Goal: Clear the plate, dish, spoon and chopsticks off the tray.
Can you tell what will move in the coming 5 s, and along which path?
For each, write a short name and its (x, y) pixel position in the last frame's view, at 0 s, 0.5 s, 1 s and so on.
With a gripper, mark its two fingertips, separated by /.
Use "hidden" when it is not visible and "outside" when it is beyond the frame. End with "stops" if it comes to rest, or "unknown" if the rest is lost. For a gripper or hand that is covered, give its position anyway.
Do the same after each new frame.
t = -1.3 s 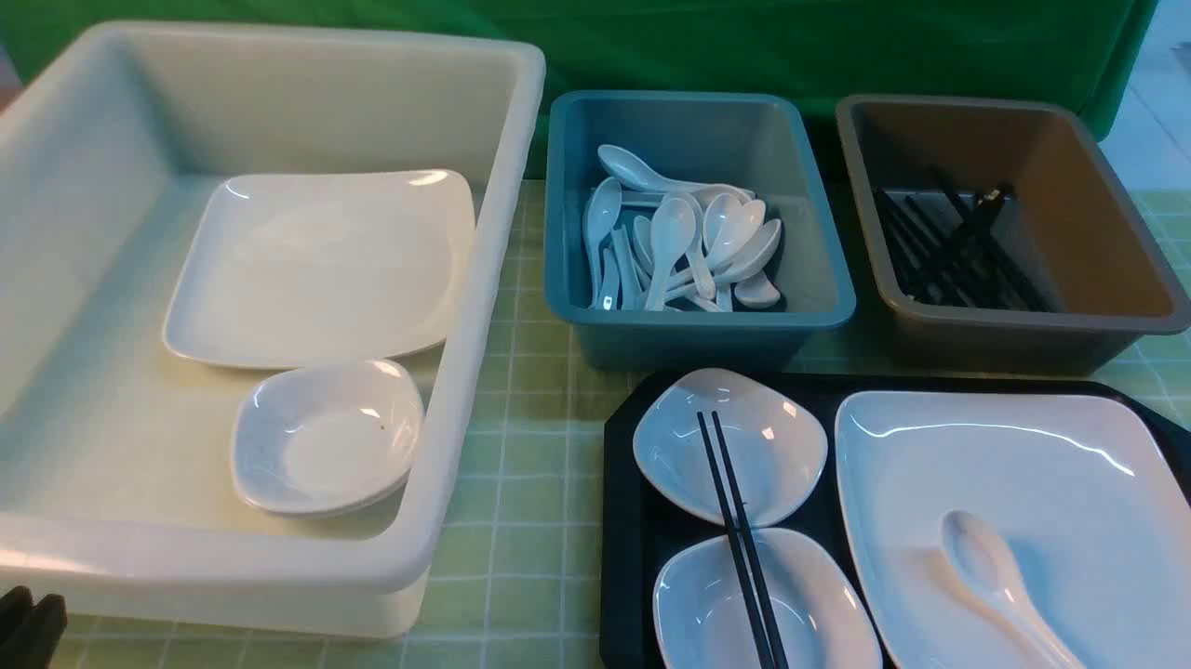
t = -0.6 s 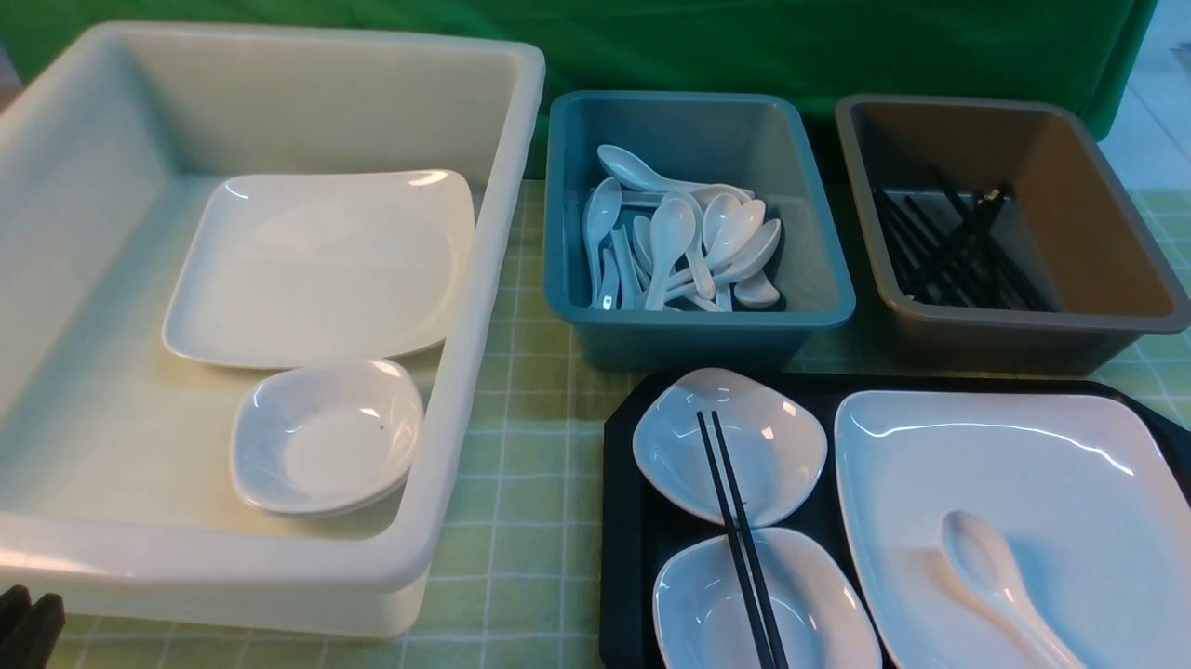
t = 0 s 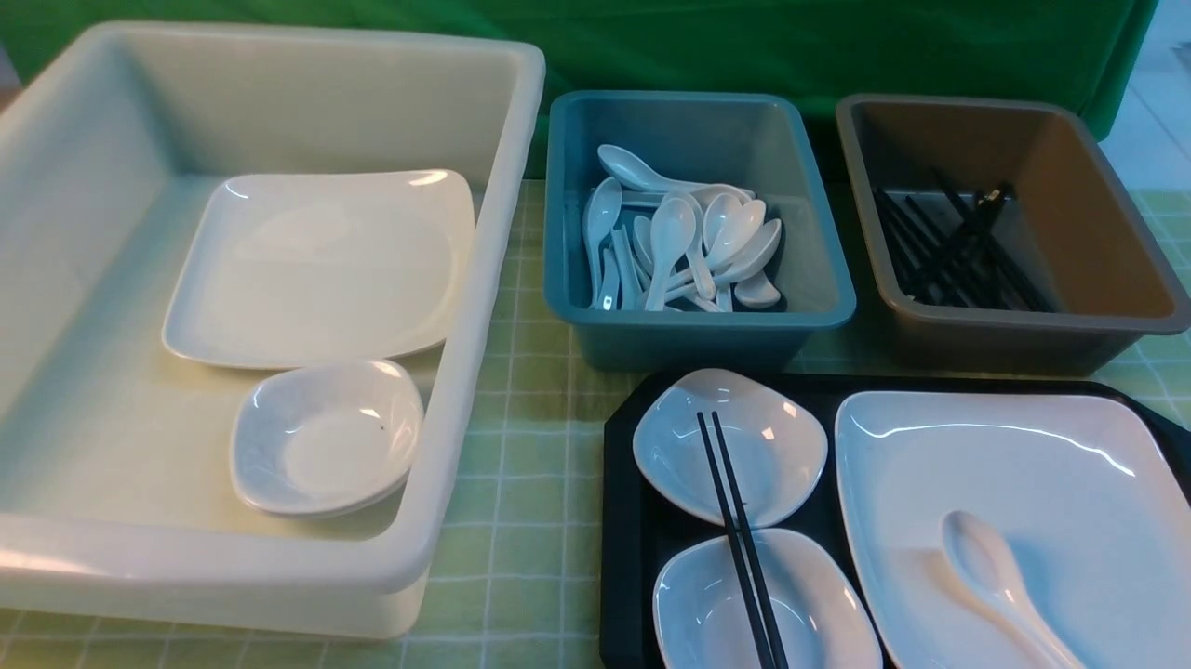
white soup spoon: (1005, 585) (1005, 585) (1005, 585) (1006, 585) (1010, 584) (1014, 584) (900, 451) (787, 318) (718, 238) stops
robot's left gripper: outside outside (111, 438)/(111, 438) (346, 496)/(346, 496) (615, 587)/(615, 587) (727, 564)/(727, 564) (708, 398)/(708, 398) (644, 274)/(646, 275) (757, 528)/(843, 547) (740, 598)/(816, 616) (738, 608)/(810, 625)
robot's right gripper: outside outside outside (1074, 560)/(1074, 560) (1059, 607)/(1110, 579) (1027, 646)/(1049, 634) (902, 324)/(917, 319) (727, 133)/(761, 133) (959, 160)/(962, 158) (1150, 277)/(1153, 275) (1156, 287)/(1162, 284)

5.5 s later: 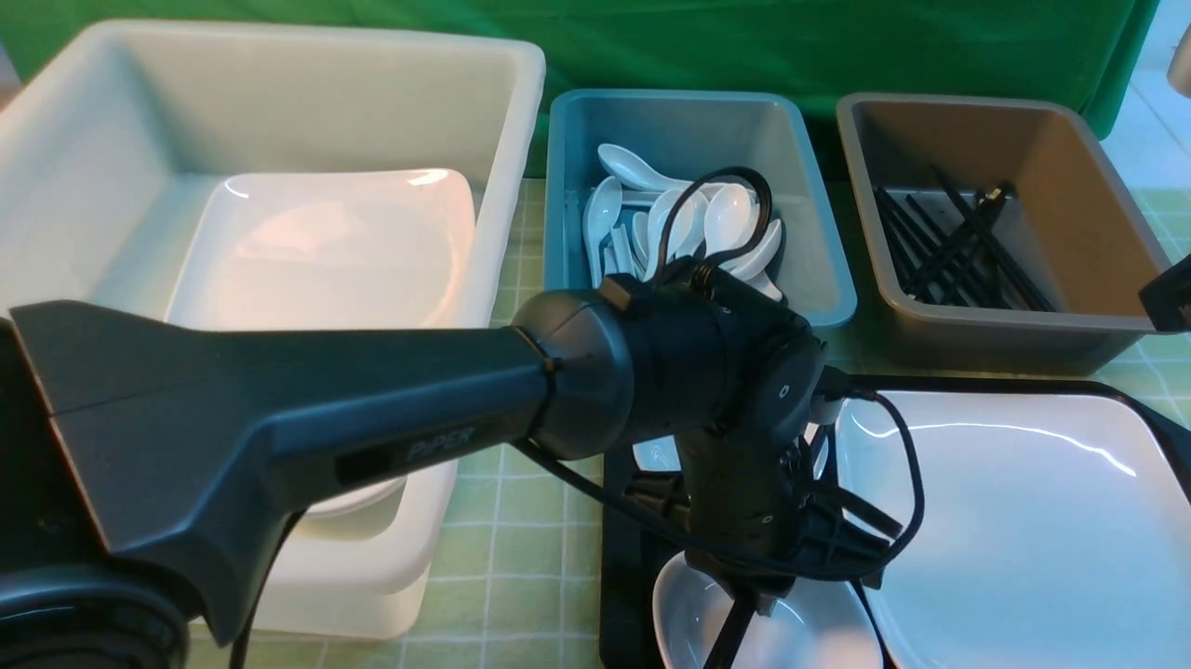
pair of black chopsticks: (767, 557) (903, 316) (1005, 126) (969, 152) (954, 213) (953, 245) (953, 245) (953, 245) (953, 245) (953, 245) hidden
small white dish: (767, 617) (767, 617) (767, 617) (767, 617) (767, 617) (767, 617) (767, 617) (765, 621) (759, 608) (686, 399) (397, 284)
robot's left gripper: (772, 601)/(784, 605) (973, 323)/(987, 326) (1045, 99)/(1057, 100) (1005, 133)/(1018, 135) (908, 208)/(976, 219) (858, 365)/(859, 366) (716, 503)/(764, 539) (691, 576)/(742, 618) (709, 598)/(715, 603) (668, 380)/(673, 382) (306, 255)/(311, 253)
robot's right gripper: (1155, 288)/(1165, 284) (1180, 184)/outside outside outside outside outside (1174, 186)/(1174, 186) (1172, 194)/(1172, 194) (1171, 201)/(1171, 200) (1157, 195)/(1158, 194) (901, 231)/(901, 231)

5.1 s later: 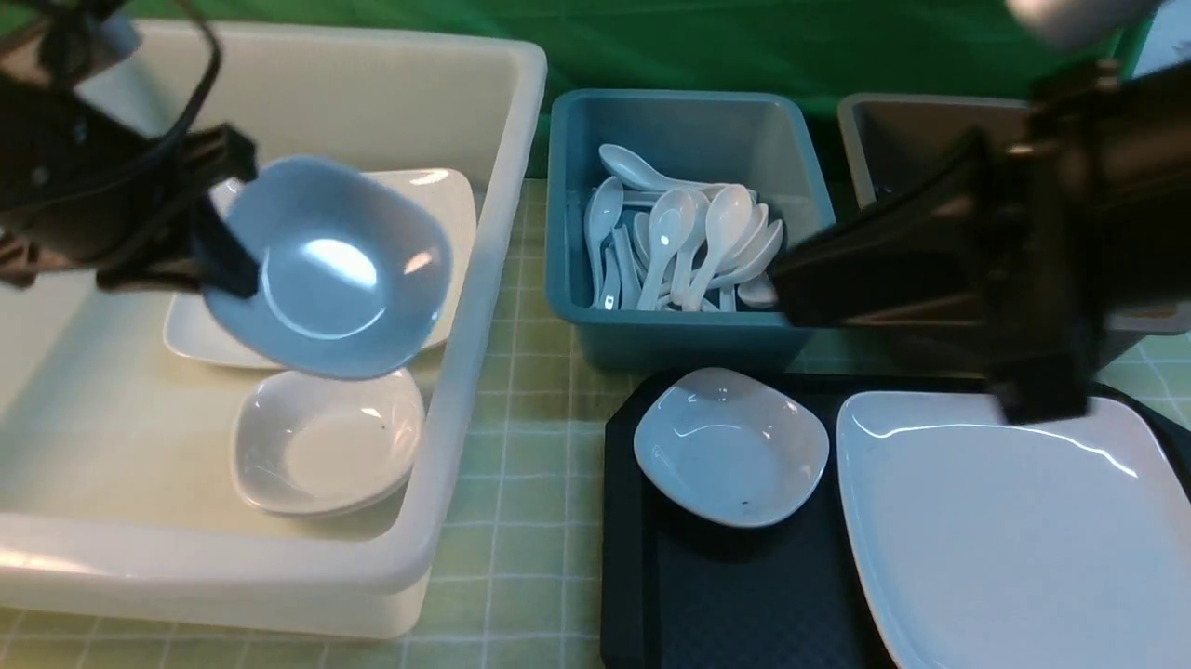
small white dish: (329, 268) (325, 384) (324, 431) (324, 431) hidden (324, 431) (324, 431) (324, 431) (324, 431) (324, 431) hidden
small white dish: (729, 446) (729, 446) (729, 446) (729, 446) (724, 430) (657, 237) (406, 242) (286, 361) (316, 416) (322, 427) hidden
robot's left gripper: (264, 277)/(268, 275) (228, 428)/(269, 409) (398, 236)/(410, 235) (764, 461)/(808, 498) (743, 487)/(794, 543) (813, 370)/(817, 374) (368, 130)/(373, 131) (363, 355)/(370, 357) (380, 333)/(453, 337) (823, 298)/(826, 298) (852, 425)/(919, 440)
robot's right gripper: (799, 261)/(799, 261) (618, 194)/(619, 193) (1022, 188)/(1023, 186) outside outside outside (857, 72)/(858, 71) (637, 174)/(638, 173) (808, 129)/(810, 128) outside outside

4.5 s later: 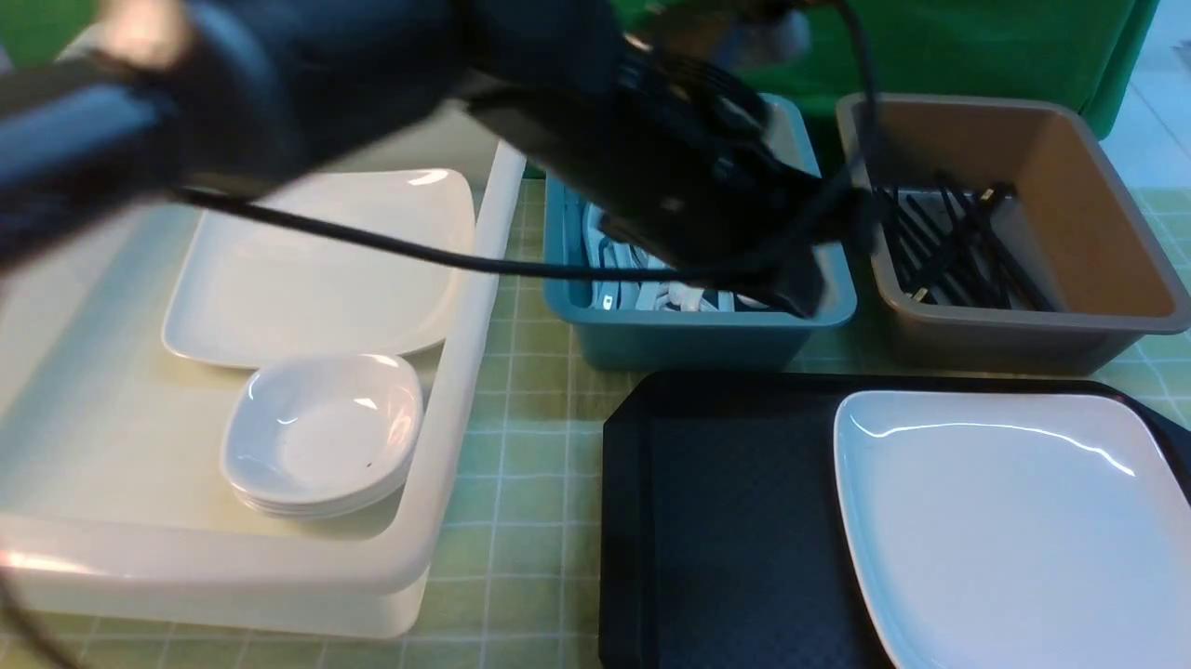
large white square plate: (1024, 543) (1026, 540) (1028, 537) (996, 520) (871, 398) (502, 46) (349, 135) (277, 204) (328, 245) (337, 253) (337, 253)
robot's left gripper: (823, 298)/(826, 298) (852, 425)/(919, 440) (870, 421)/(910, 432) (889, 363)/(897, 366) (845, 190)/(849, 192) outside (15, 64)/(17, 62) (141, 200)/(144, 197) (168, 292)/(213, 261) (186, 287)/(219, 274) (142, 202)/(142, 202)
robot's right gripper: outside outside outside outside outside outside outside (622, 37)/(623, 36) (612, 61)/(614, 61) (566, 31)/(568, 30) outside

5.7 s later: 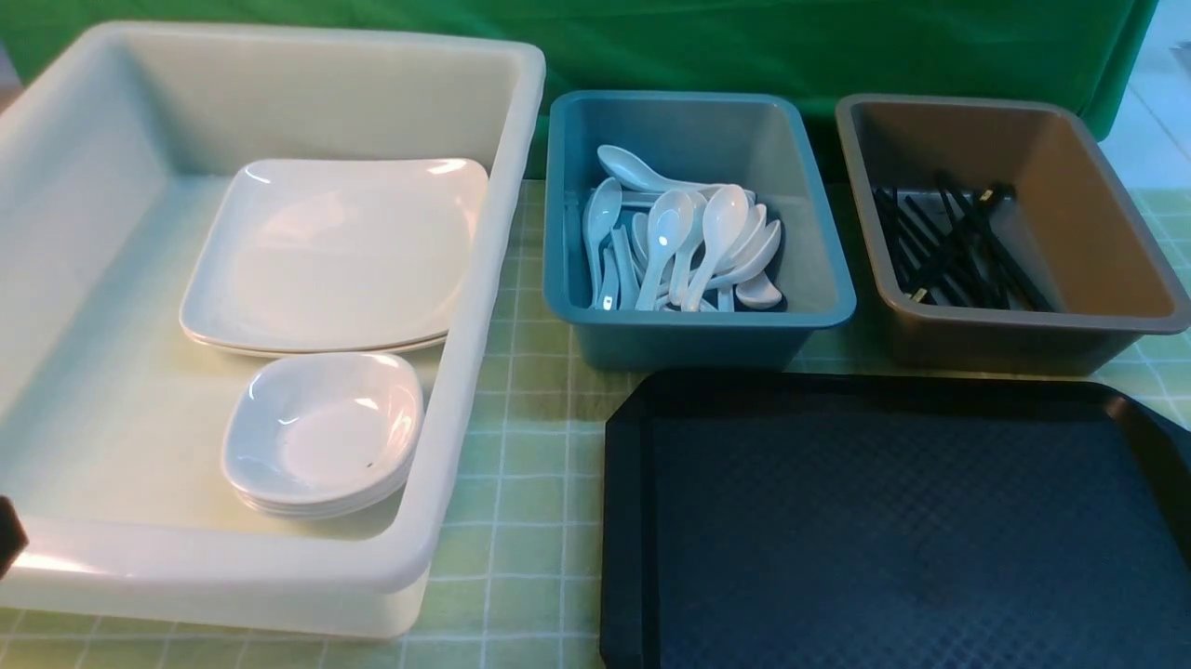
robot's left gripper: (7, 509)/(7, 509) outside outside outside (33, 613)/(33, 613) (30, 604)/(30, 604) stops

